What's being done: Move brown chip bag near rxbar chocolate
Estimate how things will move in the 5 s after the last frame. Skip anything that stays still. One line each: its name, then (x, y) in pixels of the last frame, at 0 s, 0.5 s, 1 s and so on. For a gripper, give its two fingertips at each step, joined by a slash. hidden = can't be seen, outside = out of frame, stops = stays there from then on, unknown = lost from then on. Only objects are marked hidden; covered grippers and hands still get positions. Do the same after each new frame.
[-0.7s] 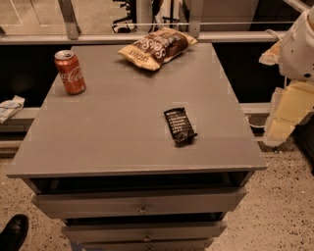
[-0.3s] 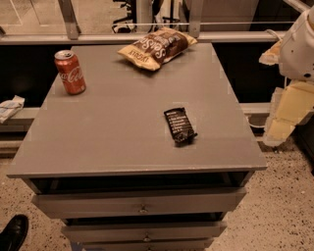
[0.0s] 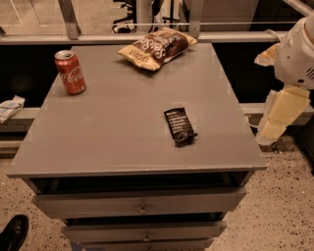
robot gripper with yellow fingers: (263, 142)/(257, 61) (241, 118)/(242, 46) (222, 99)/(227, 32) (204, 81)/(212, 19) (192, 75)/(205, 16) (178, 68)/(196, 15) (169, 64)/(188, 18) (163, 64)/(181, 23) (158, 65)/(175, 28) (156, 59)/(164, 32) (159, 49)/(165, 32)

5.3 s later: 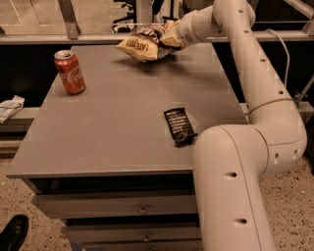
brown chip bag: (153, 42) (167, 30) (180, 19) (185, 21) (174, 49) (169, 68) (178, 67) (176, 76) (175, 85) (176, 88) (177, 89)
robot gripper with yellow fingers: (161, 41)/(165, 30) (177, 26)/(180, 19) (192, 11)/(195, 8) (197, 10)/(201, 8) (183, 37)/(187, 34) (177, 56)/(181, 50) (186, 55)/(190, 50) (185, 65)/(188, 60) (183, 75)/(186, 69) (181, 83)/(186, 75) (184, 84)/(191, 75)

